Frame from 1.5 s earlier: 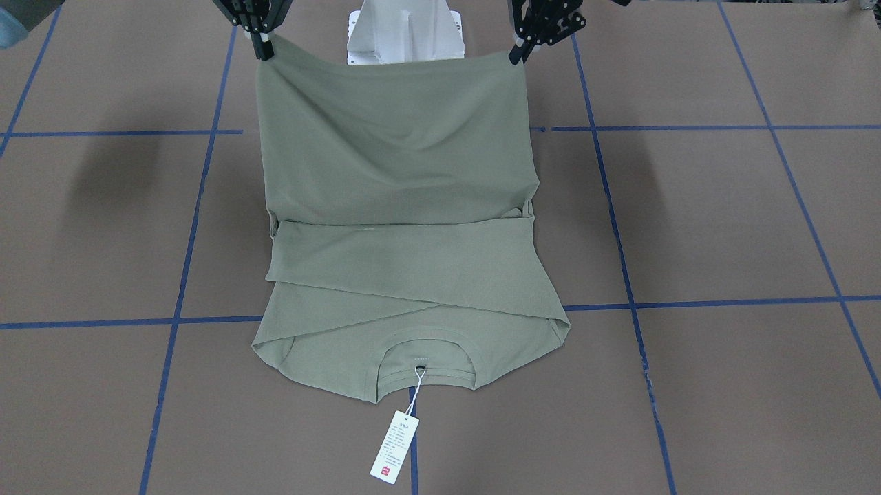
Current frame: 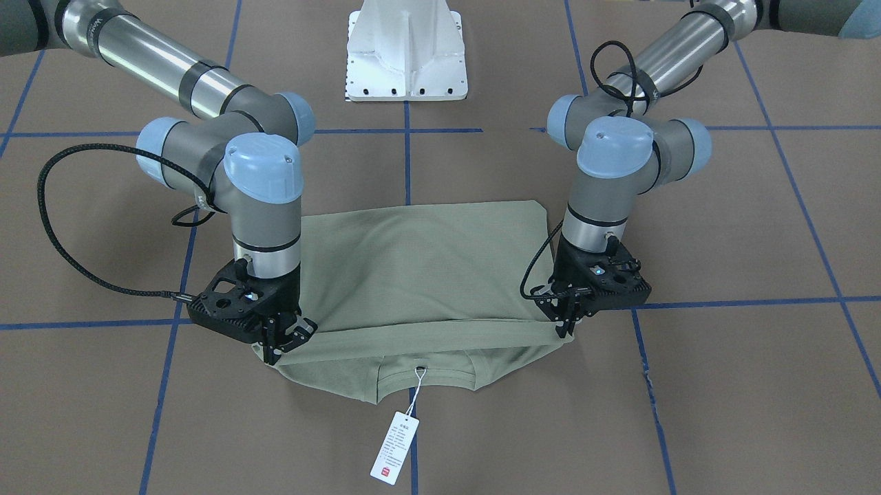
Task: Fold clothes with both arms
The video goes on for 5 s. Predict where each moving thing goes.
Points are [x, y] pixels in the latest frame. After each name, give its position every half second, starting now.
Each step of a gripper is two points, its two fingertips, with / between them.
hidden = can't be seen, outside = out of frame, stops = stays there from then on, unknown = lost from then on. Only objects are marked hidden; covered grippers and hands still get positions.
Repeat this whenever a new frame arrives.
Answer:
green T-shirt with white tag: [414, 294] [414, 294] [413, 294] [413, 294] [413, 294] [413, 294] [413, 294] [442, 299] [485, 306] [511, 330] [536, 355]
robot's left gripper: [564, 333]/[562, 334] [563, 335]/[560, 335] [578, 325]/[545, 326] [585, 255]/[535, 247] [549, 211]/[515, 207] [546, 217]/[517, 215] [532, 219]/[523, 218] [537, 215]/[535, 215] [625, 273]/[623, 273] [689, 397]/[687, 397] [702, 446]/[695, 446]
robot's right gripper: [270, 365]/[269, 365] [265, 370]/[264, 369] [282, 367]/[250, 356] [283, 340]/[226, 329] [283, 337]/[227, 326] [283, 337]/[226, 326] [283, 337]/[227, 326] [283, 337]/[227, 326] [289, 335]/[234, 324] [298, 331]/[242, 320] [317, 322]/[262, 311]

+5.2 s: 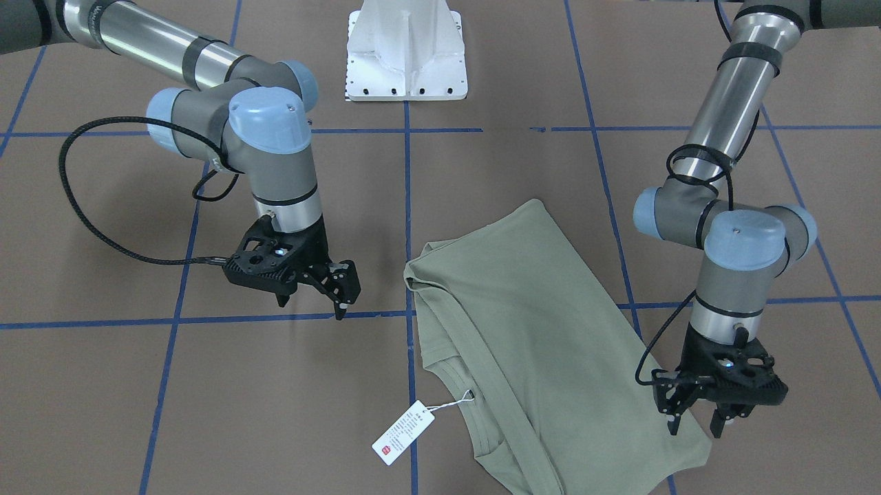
green T-shirt with white tag: [548, 366] [548, 366] [548, 366] [548, 366] [548, 364] [547, 363] [547, 361] [514, 338] [467, 306] [419, 273] [416, 271]
robot's left gripper: [711, 435]/[675, 432] [717, 383]/[657, 372] [717, 377]/[658, 365] [716, 376]/[657, 365] [716, 376]/[657, 365] [715, 376]/[656, 365] [714, 376]/[656, 364] [712, 376]/[653, 364] [710, 375]/[651, 363] [709, 374]/[650, 362] [699, 370]/[642, 359]
robot's right gripper: [344, 320]/[293, 308] [429, 335]/[383, 320] [446, 344]/[407, 331] [440, 343]/[410, 334] [441, 337]/[413, 329] [430, 335]/[422, 333] [430, 329]/[429, 328] [395, 271]/[394, 271] [352, 202]/[351, 202] [335, 184]/[327, 184] [361, 184]/[323, 182]

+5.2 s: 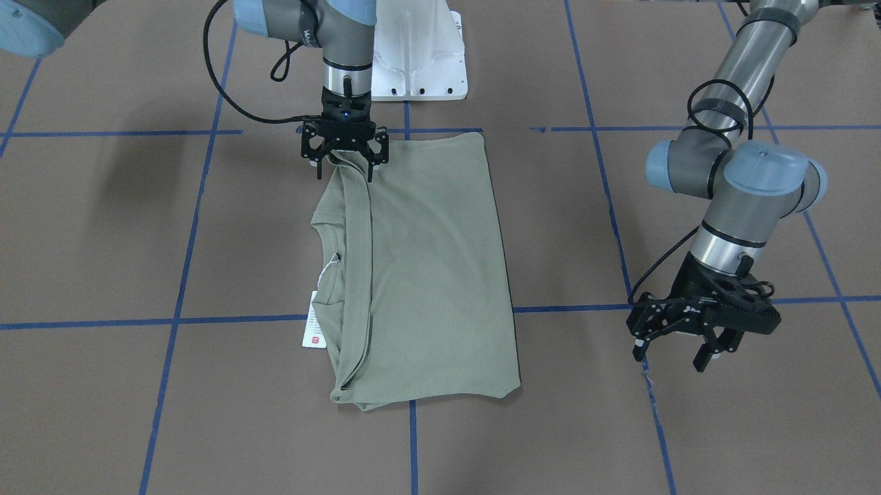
robot's left gripper: [695, 368]/[638, 358] [693, 368]/[637, 358] [692, 367]/[637, 357] [689, 364]/[635, 355] [689, 364]/[635, 354] [686, 363]/[632, 353] [685, 362]/[631, 352] [681, 361]/[628, 351] [679, 360]/[626, 351] [661, 353]/[610, 342] [563, 262]/[523, 252]
robot's right gripper: [369, 182]/[323, 180] [385, 167]/[355, 173] [377, 173]/[352, 183] [366, 174]/[342, 184] [357, 176]/[354, 177] [344, 172]/[344, 172] [323, 175]/[323, 175] [315, 176]/[315, 176] [317, 164]/[316, 164] [334, 165]/[312, 162] [352, 159]/[319, 160]

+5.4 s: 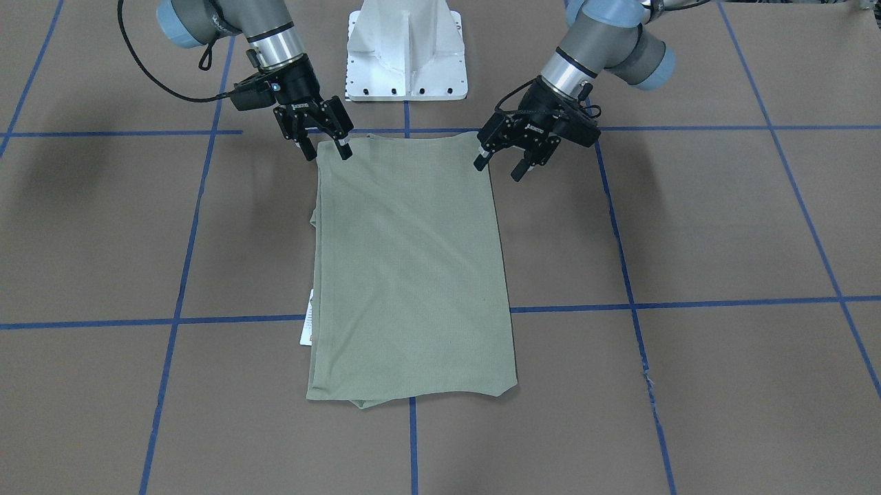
robot's left gripper: [514, 184]/[480, 173] [496, 153]/[465, 149] [487, 145]/[460, 143] [486, 144]/[459, 143] [481, 142]/[457, 141] [470, 141]/[461, 141] [461, 135]/[460, 135] stops
robot's right gripper: [348, 161]/[315, 162] [340, 170]/[308, 169] [340, 171]/[308, 170] [340, 171]/[308, 170] [340, 172]/[308, 171] [341, 174]/[311, 172] [353, 175]/[331, 171] [358, 164]/[334, 155] [361, 151]/[336, 142] [361, 153]/[337, 144] [363, 158]/[343, 150]

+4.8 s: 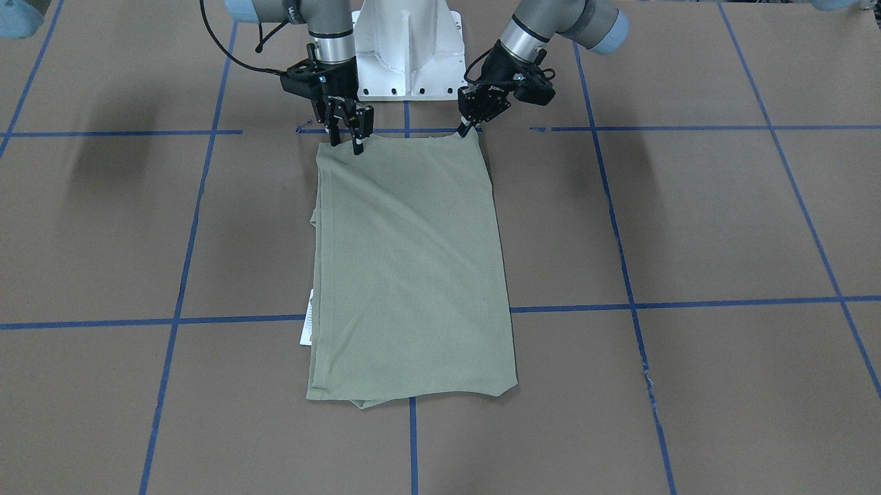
green T-shirt with white tag: [410, 269] [410, 269] [410, 267] [408, 228] [406, 189] [405, 154] [405, 178] [406, 203] [406, 217] [407, 223] [407, 227]
robot's left gripper: [461, 136]/[461, 136] [461, 135]/[460, 135] [461, 135]/[460, 135] [457, 124]/[456, 124] [458, 45]/[457, 44] [466, 20]/[464, 19] [459, 92]/[458, 92] [475, 160]/[473, 160] [483, 223]/[481, 223] [489, 248]/[488, 248] [492, 250]/[486, 250]
robot's right gripper: [361, 157]/[339, 149] [366, 162]/[347, 154] [361, 162]/[358, 160] [362, 152]/[360, 151] [345, 68]/[342, 67] [340, 57]/[338, 56] [357, 110]/[354, 109] [359, 166]/[357, 166] [363, 210]/[361, 208] [370, 245]/[368, 244] [369, 258]/[357, 253]

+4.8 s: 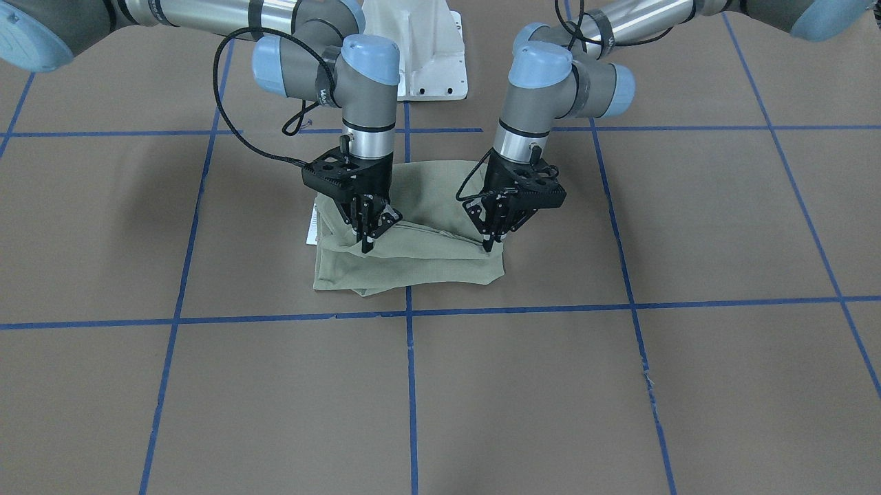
robot's left gripper: [490, 250]/[488, 250] [511, 253]/[483, 251] [533, 253]/[485, 246] stops
robot's right gripper: [366, 254]/[364, 252] [381, 256]/[347, 242] [405, 221]/[361, 210] [384, 258]/[338, 247] [320, 329]/[268, 313] [340, 340]/[287, 327] [386, 307]/[343, 293] [380, 295]/[352, 284] [377, 286]/[372, 284] [363, 293]/[362, 293] [347, 303]/[346, 303]

